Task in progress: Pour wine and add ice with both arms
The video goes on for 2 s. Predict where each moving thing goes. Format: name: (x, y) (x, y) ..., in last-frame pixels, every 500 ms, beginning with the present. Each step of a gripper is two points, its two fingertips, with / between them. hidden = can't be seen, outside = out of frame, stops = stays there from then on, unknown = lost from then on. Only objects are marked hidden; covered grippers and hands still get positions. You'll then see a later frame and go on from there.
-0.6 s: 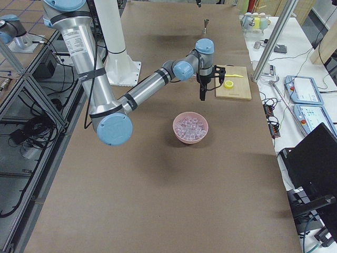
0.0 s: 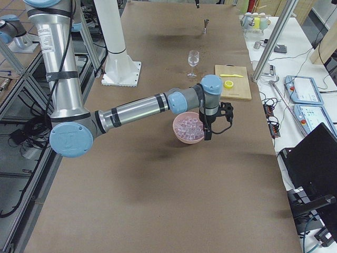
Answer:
white spoon: hidden hidden hidden (3, 164) (19, 132)
robot's left gripper: (196, 8)/(197, 10) (195, 6)/(193, 9) outside/(191, 5) stops
robot's right gripper: (204, 131)/(207, 146) (202, 147)/(207, 163) (203, 146)/(208, 162) (204, 143)/(210, 159) (204, 143)/(210, 158)

